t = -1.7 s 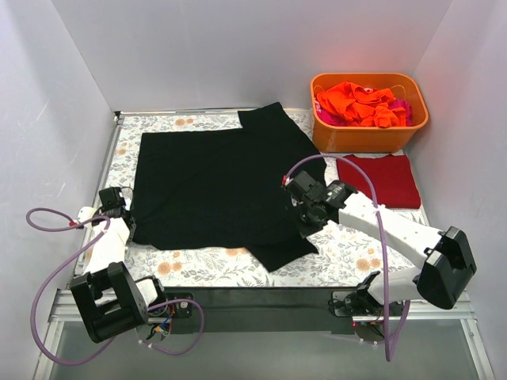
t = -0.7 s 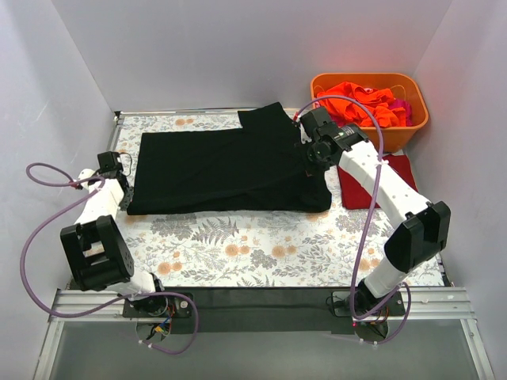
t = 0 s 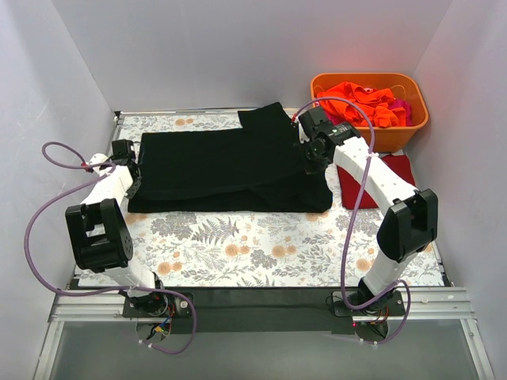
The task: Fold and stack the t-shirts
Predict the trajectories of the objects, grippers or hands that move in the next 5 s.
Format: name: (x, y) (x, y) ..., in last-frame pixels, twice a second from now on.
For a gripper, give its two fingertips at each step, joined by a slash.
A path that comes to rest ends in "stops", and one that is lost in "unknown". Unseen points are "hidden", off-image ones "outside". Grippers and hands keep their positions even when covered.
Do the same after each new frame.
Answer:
robot's left gripper: (127, 196)/(130, 192) (130, 196)/(133, 192) (132, 195)/(139, 186) (126, 185)/(139, 166) (134, 196)/(151, 175) (140, 210)/(157, 192) stops
robot's right gripper: (310, 172)/(311, 172) (307, 174)/(308, 174) (308, 172)/(309, 171) (310, 158)/(317, 157) (301, 178)/(311, 178) (307, 192)/(315, 192) (304, 196)/(312, 192) (306, 197)/(308, 196) (319, 191)/(322, 191) (319, 196)/(325, 196) (325, 213)/(326, 213)

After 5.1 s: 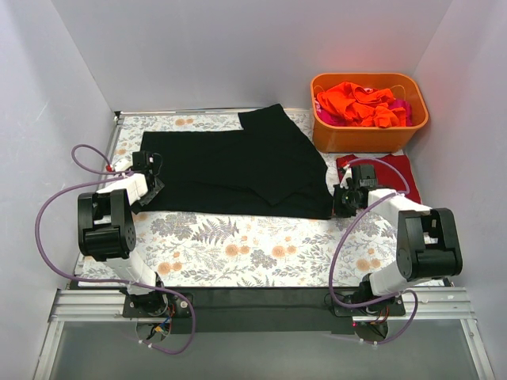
black t-shirt: (233, 169) (234, 185) stops
robot's left gripper: (136, 210)/(152, 194) (125, 237)/(139, 215) (136, 216)/(157, 194) (162, 220)/(187, 205) stops
robot's right gripper: (327, 215)/(328, 215) (332, 227)/(336, 228) (300, 206)/(308, 202) (276, 224)/(281, 217) (275, 221)/(278, 217) (274, 223)/(276, 218) (276, 223)/(277, 221) (269, 197)/(269, 196) (264, 186)/(264, 184) (263, 179)/(263, 178) (255, 177)/(255, 175)

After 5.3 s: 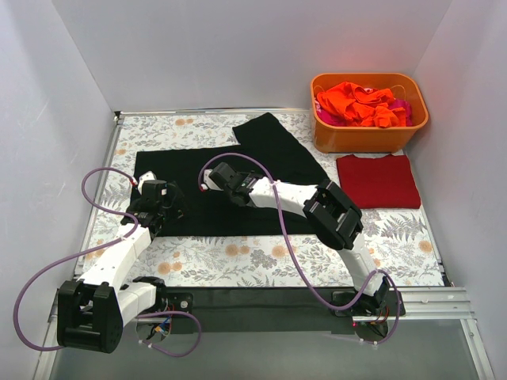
robot's left gripper: (163, 220)/(188, 206) (163, 220)/(188, 206) (164, 220)/(188, 206) (204, 188)/(228, 181) (237, 185)/(254, 187) (244, 179)/(256, 183) (249, 181)/(254, 183) (248, 178)/(251, 178) (244, 175)/(251, 176) (216, 176)/(240, 171) (151, 222)/(171, 207)
robot's right gripper: (252, 178)/(252, 176) (248, 184)/(248, 179) (254, 185)/(257, 173) (303, 190)/(314, 186) (303, 205)/(313, 203) (302, 209)/(312, 207) (303, 210)/(312, 208) (304, 212)/(313, 211) (314, 217)/(324, 218) (325, 217)/(334, 219) (311, 209)/(321, 209)

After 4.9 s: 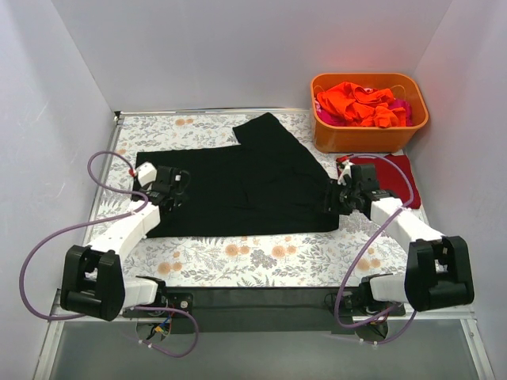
black t-shirt: (234, 185) (236, 189) (238, 193) (239, 196) (239, 196) (234, 198) (232, 205) stops
robot's left gripper: (157, 213)/(178, 197) (142, 237)/(158, 219) (132, 254)/(143, 232) (142, 196)/(161, 174) (149, 195)/(169, 178) (138, 209)/(155, 190) (129, 214)/(147, 193) (122, 177)/(138, 165) (124, 171)/(135, 162) (126, 174)/(137, 165) (129, 176)/(136, 169)
robot's right gripper: (315, 208)/(325, 210) (308, 222)/(319, 221) (314, 238)/(326, 237) (306, 185)/(317, 183) (299, 181)/(308, 179) (293, 197)/(302, 195) (288, 195)/(297, 192) (283, 179)/(292, 176) (283, 186)/(292, 183) stops

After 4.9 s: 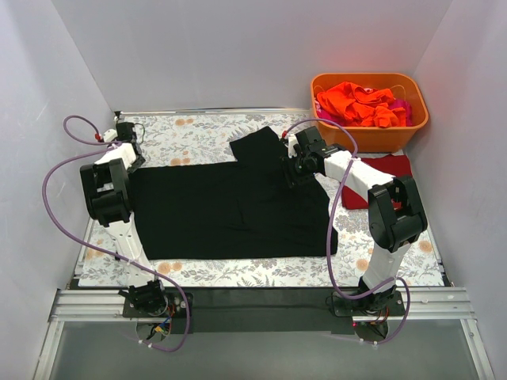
black t-shirt: (232, 205) (232, 205) (232, 205) (232, 205) (232, 205) (233, 205) (233, 206) (233, 209) (233, 212) (233, 214) (234, 219)
robot's left gripper: (128, 176)/(137, 169) (133, 174)/(135, 172) (132, 174)/(134, 172) (132, 174)/(134, 172) (132, 174)/(134, 172) (127, 177)/(129, 175) (123, 172)/(125, 170) (122, 177)/(124, 175) (118, 181)/(120, 179) (118, 184)/(120, 182) (120, 196)/(122, 193)
robot's right gripper: (284, 187)/(293, 184) (286, 176)/(295, 173) (295, 167)/(302, 164) (294, 163)/(301, 160) (297, 161)/(298, 160) (301, 152)/(301, 151) (306, 156)/(307, 156) (309, 159)/(310, 159) (310, 171)/(311, 171) (312, 172)/(313, 172) (312, 187)/(313, 187)

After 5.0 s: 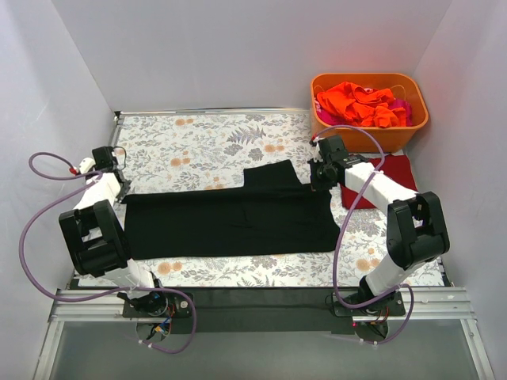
robot's left gripper: (120, 197)/(122, 195) (123, 212)/(129, 202) (130, 198)/(146, 177) (167, 192)/(190, 179) (167, 208)/(190, 195) (164, 206)/(188, 193) (164, 204)/(187, 191) (164, 204)/(187, 191) (163, 205)/(186, 191) (168, 195)/(188, 182) (168, 225)/(185, 212)
robot's right gripper: (312, 189)/(313, 189) (308, 203)/(314, 202) (292, 165)/(302, 163) (287, 170)/(296, 167) (286, 167)/(293, 166) (283, 170)/(284, 169) (282, 191)/(282, 190) (273, 240)/(273, 240) (278, 255)/(279, 254) stops

